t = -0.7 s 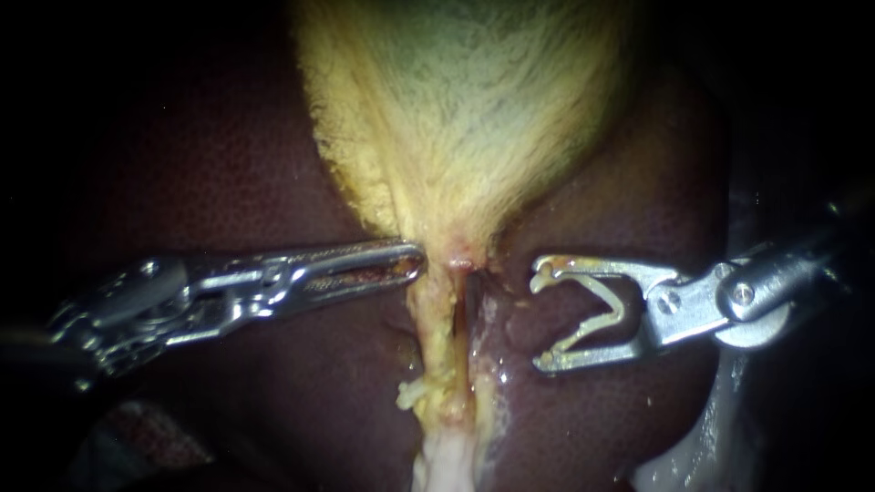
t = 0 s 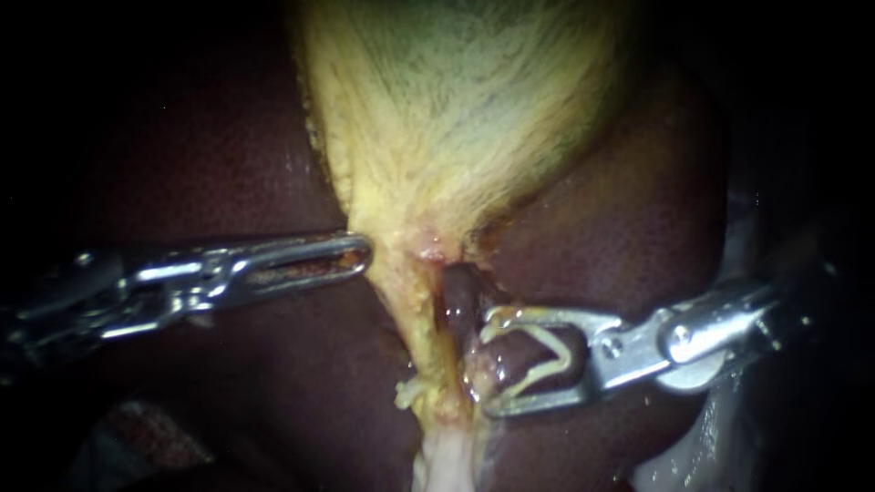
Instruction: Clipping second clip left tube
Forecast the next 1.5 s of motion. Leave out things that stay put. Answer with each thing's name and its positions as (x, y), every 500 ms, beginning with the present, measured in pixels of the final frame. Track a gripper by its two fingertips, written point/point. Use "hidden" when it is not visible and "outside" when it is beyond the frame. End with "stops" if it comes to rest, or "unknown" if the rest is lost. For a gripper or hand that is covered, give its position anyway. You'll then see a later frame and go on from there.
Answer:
white surgical clip: (530, 359) (448, 372) (462, 349) (441, 368)
right gripper: (487, 317)/(485, 409) (406, 332)/(406, 417) (425, 313)/(422, 392) (421, 330)/(402, 407)

